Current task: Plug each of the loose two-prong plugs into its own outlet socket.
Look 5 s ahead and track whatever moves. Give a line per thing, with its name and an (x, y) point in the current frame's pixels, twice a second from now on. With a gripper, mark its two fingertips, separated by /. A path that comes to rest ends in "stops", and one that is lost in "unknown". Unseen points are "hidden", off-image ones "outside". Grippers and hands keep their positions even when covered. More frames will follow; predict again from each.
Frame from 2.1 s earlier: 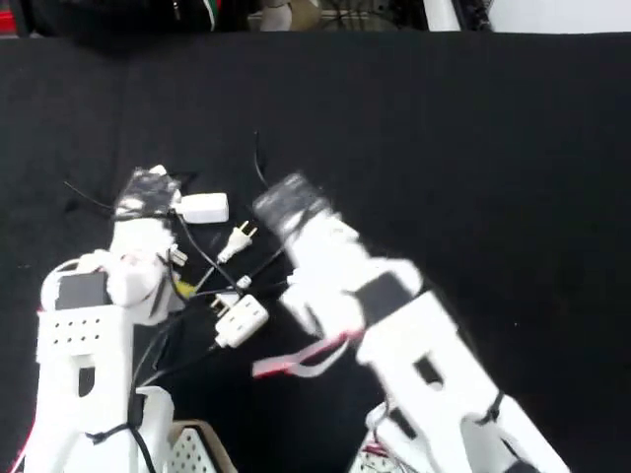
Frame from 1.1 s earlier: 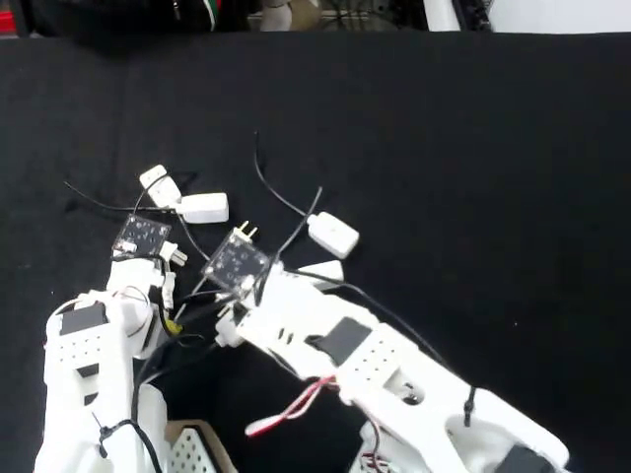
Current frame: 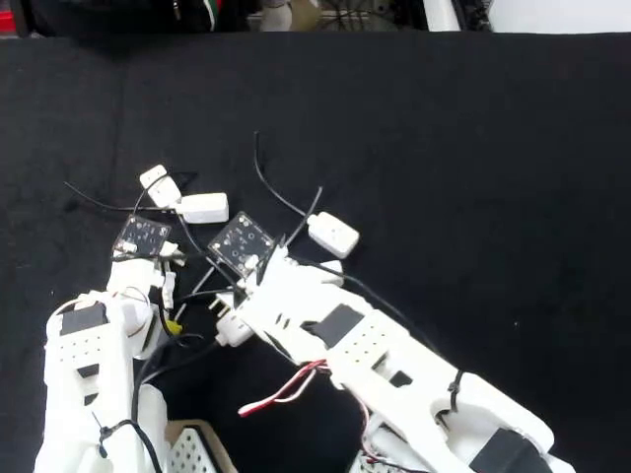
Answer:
white two-prong plug with black cord: hidden hidden hidden (244, 286) (244, 286) (245, 284) (245, 282) (240, 270) (235, 259) (232, 252) (230, 263)
left gripper: (181, 328)/(174, 333) (181, 328)/(174, 333) (181, 328)/(174, 333) (181, 328)/(174, 333) (182, 329)/(174, 333) (182, 330)/(175, 335) (184, 327)/(177, 332) (192, 312)/(189, 318) (200, 296)/(201, 304) (208, 283)/(213, 293) (214, 280)/(220, 291)
right gripper: (235, 284)/(243, 274) (234, 284)/(243, 274) (234, 284)/(243, 275) (236, 286)/(246, 277) (235, 286)/(246, 277) (237, 285)/(247, 276) (235, 282)/(247, 273) (226, 269)/(242, 260) (218, 257)/(238, 247) (211, 248)/(234, 238) (209, 257)/(230, 249)

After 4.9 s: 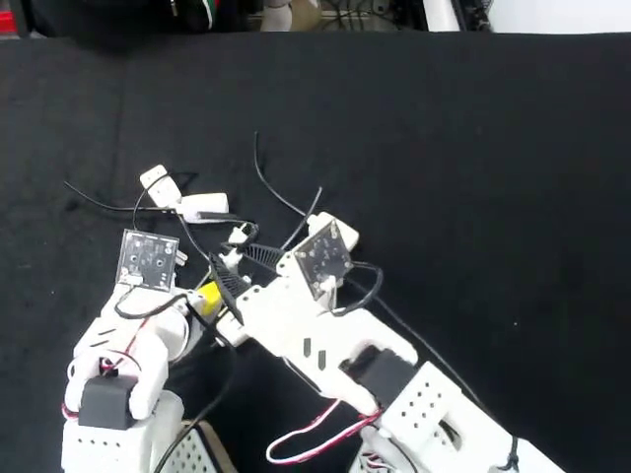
white two-prong plug with black cord: (231, 259) (227, 277) hidden hidden hidden hidden (248, 266) hidden (363, 287) hidden hidden
left gripper: (216, 282)/(222, 293) (208, 273)/(214, 283) (186, 295)/(191, 305) (174, 309)/(178, 318) (174, 314)/(179, 323) (179, 316)/(182, 325) (181, 315)/(185, 325) (176, 306)/(180, 316) (170, 309)/(175, 317) stops
right gripper: (210, 254)/(233, 246) (206, 269)/(221, 260) (224, 288)/(236, 278) (236, 289)/(246, 278) (240, 282)/(250, 271) (241, 278)/(252, 267) (254, 275)/(266, 263) (310, 273)/(322, 262) (361, 293)/(372, 283) stops

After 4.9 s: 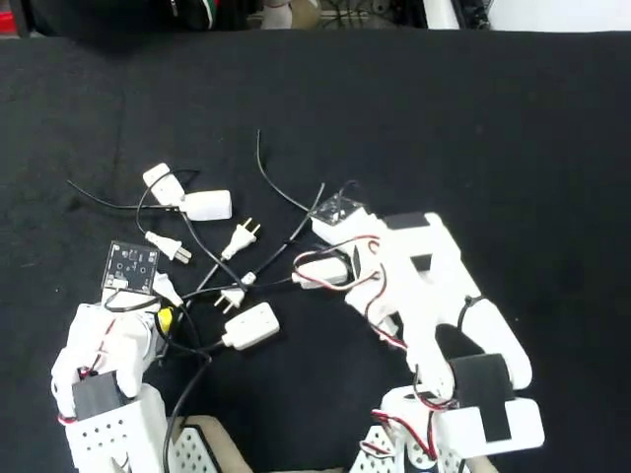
right gripper: (362, 295)/(373, 285) (360, 295)/(371, 285) (353, 295)/(367, 283) (356, 299)/(374, 283) (359, 303)/(380, 283) (372, 305)/(390, 282) (372, 305)/(390, 281) (338, 321)/(355, 298) (348, 318)/(363, 295) (372, 310)/(385, 286) (374, 322)/(389, 296)

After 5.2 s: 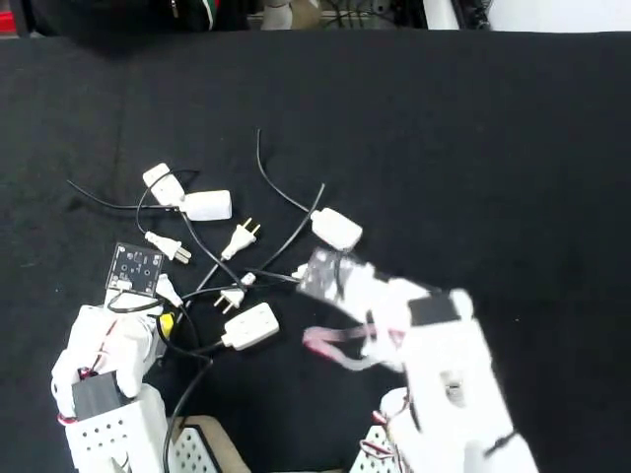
white two-prong plug with black cord: hidden hidden (369, 288) (366, 303) (363, 324) hidden hidden hidden (354, 309) stops
right gripper: (370, 333)/(385, 305) (362, 318)/(379, 295) (365, 304)/(377, 283) (363, 310)/(374, 291) (358, 327)/(370, 310) (355, 328)/(366, 310) (353, 325)/(365, 307) (352, 321)/(363, 303) (351, 316)/(362, 300) stops

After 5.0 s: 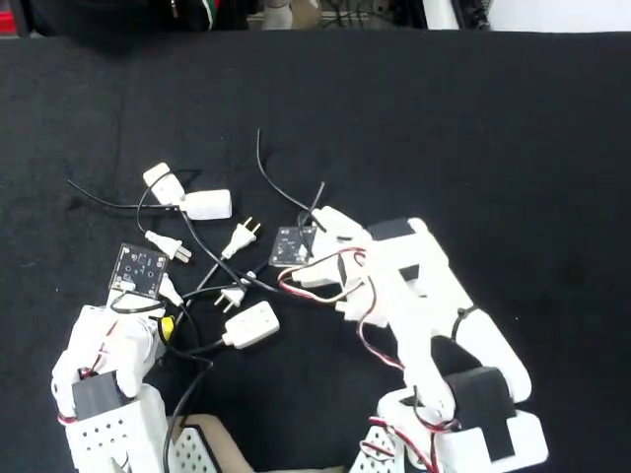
white two-prong plug with black cord: (352, 308) (345, 326) (348, 341) (351, 354) (350, 362) (349, 368) (350, 368) (350, 368) (349, 368) (346, 369) (353, 356)
right gripper: (349, 316)/(360, 300) (341, 332)/(354, 316) (352, 341)/(365, 323) (359, 349)/(372, 331) (347, 357)/(361, 339) (337, 363)/(353, 345) (337, 365)/(352, 348) (334, 367)/(349, 351) (329, 367)/(343, 352) (328, 368)/(341, 352) (337, 354)/(350, 340)

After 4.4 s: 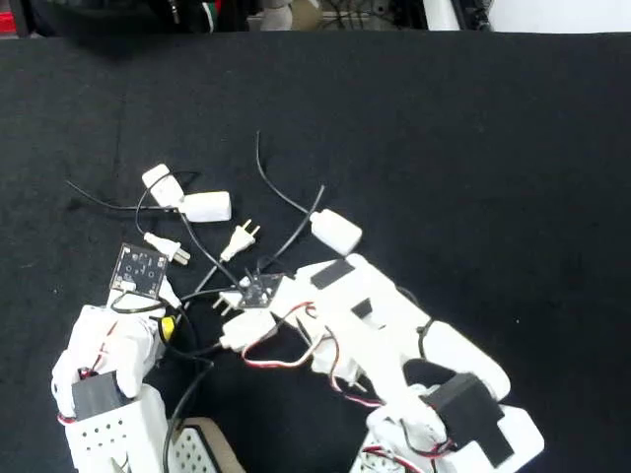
white two-prong plug with black cord: (344, 371) (352, 358) (360, 345) (329, 301) (273, 237) (246, 250) (230, 278) hidden hidden hidden hidden
left gripper: (172, 317)/(176, 325) (172, 317)/(176, 325) (172, 317)/(176, 325) (186, 306)/(191, 315) (210, 288)/(214, 297) (214, 282)/(219, 291) (215, 276)/(220, 286) (191, 296)/(195, 306) (181, 324)/(184, 333) (180, 330)/(183, 338) (180, 330)/(183, 338)
right gripper: (326, 371)/(339, 355) (335, 357)/(348, 342) (344, 343)/(356, 330) (314, 301)/(330, 289) (259, 240)/(280, 230) (231, 251)/(252, 241) (215, 276)/(234, 265) (247, 284)/(260, 271) (254, 302)/(268, 288) (258, 308)/(272, 295) (260, 312)/(274, 298)

